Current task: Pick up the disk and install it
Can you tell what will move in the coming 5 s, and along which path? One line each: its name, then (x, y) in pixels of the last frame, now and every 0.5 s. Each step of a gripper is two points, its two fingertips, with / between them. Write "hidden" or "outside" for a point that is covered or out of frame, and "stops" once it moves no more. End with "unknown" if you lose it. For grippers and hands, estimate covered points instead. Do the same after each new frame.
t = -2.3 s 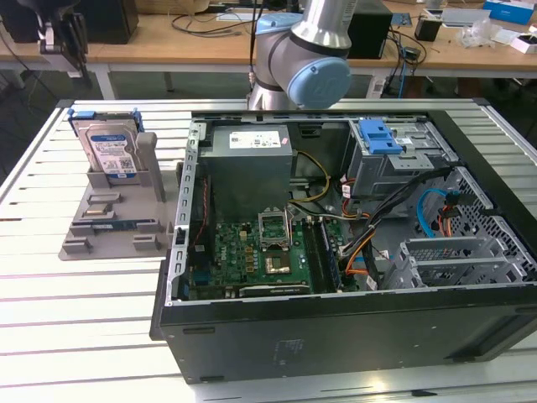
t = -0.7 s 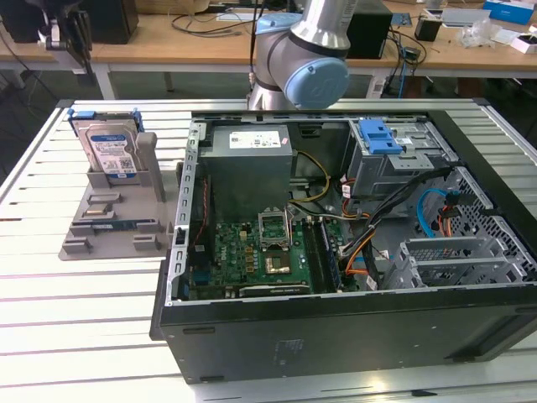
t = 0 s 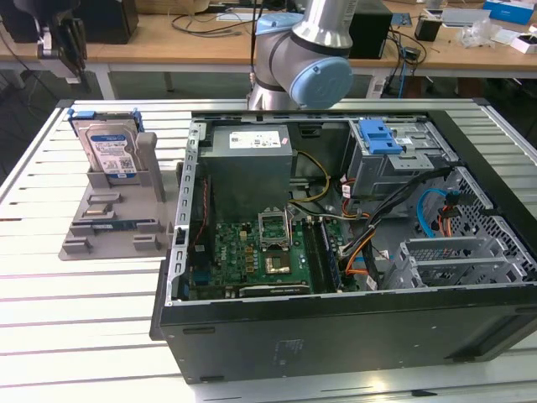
black robot gripper: (76, 92)/(86, 84) (75, 98)/(85, 89) (74, 102)/(85, 93) (77, 110)/(88, 100) (81, 117)/(90, 106) (84, 123)/(93, 112) (86, 127)/(95, 116) (89, 132)/(98, 121) (91, 135)/(99, 125) (92, 138)/(100, 127) (94, 141)/(101, 130)

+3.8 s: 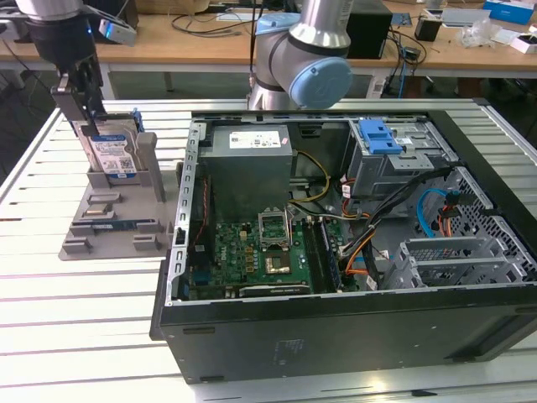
black robot gripper: (91, 134)/(99, 123) (92, 137)/(100, 126) (93, 140)/(101, 129) (95, 143)/(102, 132) (96, 145)/(102, 135) (96, 144)/(101, 136) (96, 144)/(101, 136) (96, 144)/(101, 136) (96, 144)/(101, 136) (96, 144)/(101, 136) (94, 140)/(99, 131)

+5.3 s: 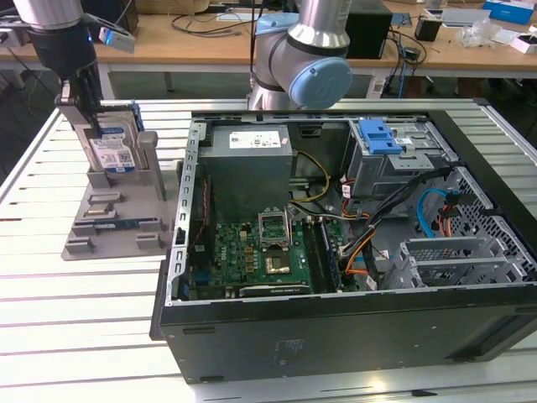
hard disk in blue caddy: (111, 142) (109, 137) (108, 132) (106, 127) (105, 123) (103, 118) (102, 114) (100, 110) (99, 105) (98, 100) (96, 95)
black robot gripper: (93, 137)/(97, 128) (91, 131)/(95, 123) (89, 126)/(93, 117) (86, 120)/(91, 112) (84, 115)/(89, 107) (83, 110)/(88, 102) (81, 106)/(86, 98) (80, 101)/(85, 93) (78, 96)/(83, 88) (76, 90)/(81, 82) (73, 84)/(79, 77)

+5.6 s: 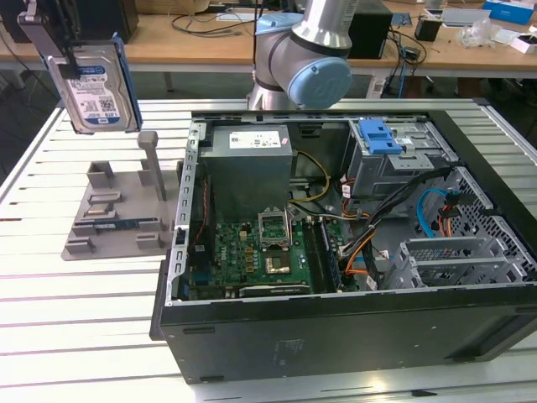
hard disk in blue caddy: (94, 87) (92, 82) (90, 75) (87, 69) (85, 63) (82, 56) (80, 48) (78, 41) (77, 35) (73, 26) (70, 16)
black robot gripper: (71, 77)/(76, 70) (68, 71)/(74, 63) (65, 63)/(71, 56) (62, 57)/(68, 50) (60, 50)/(66, 44) (57, 44)/(63, 37) (53, 34)/(59, 28) (50, 26)/(56, 20) (48, 20)/(54, 14) outside outside

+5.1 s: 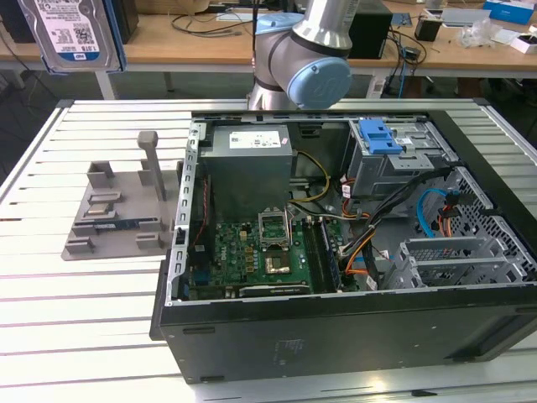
hard disk in blue caddy: (69, 14) (73, 13) (77, 12) (81, 11) (85, 9) (88, 10) (90, 11) (91, 12) stops

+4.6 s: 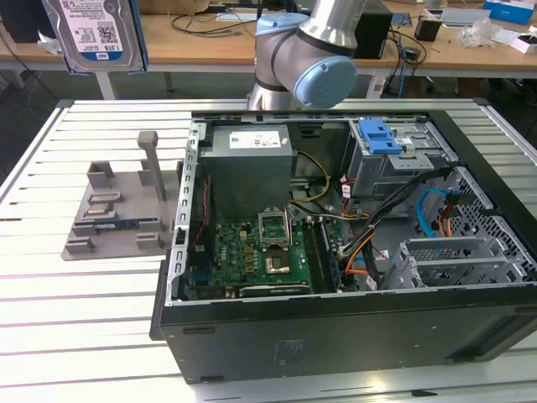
hard disk in blue caddy: (92, 14) (92, 16) (91, 17) (90, 19) (88, 21) (87, 23) (87, 25) (89, 30) (105, 32) (124, 32) (144, 33)
black robot gripper: outside outside outside outside (56, 2)/(63, 0) (55, 3)/(62, 0) (55, 6)/(62, 1) (57, 9)/(63, 2) (74, 11)/(81, 3) (96, 11)/(102, 4) (118, 12)/(123, 4)

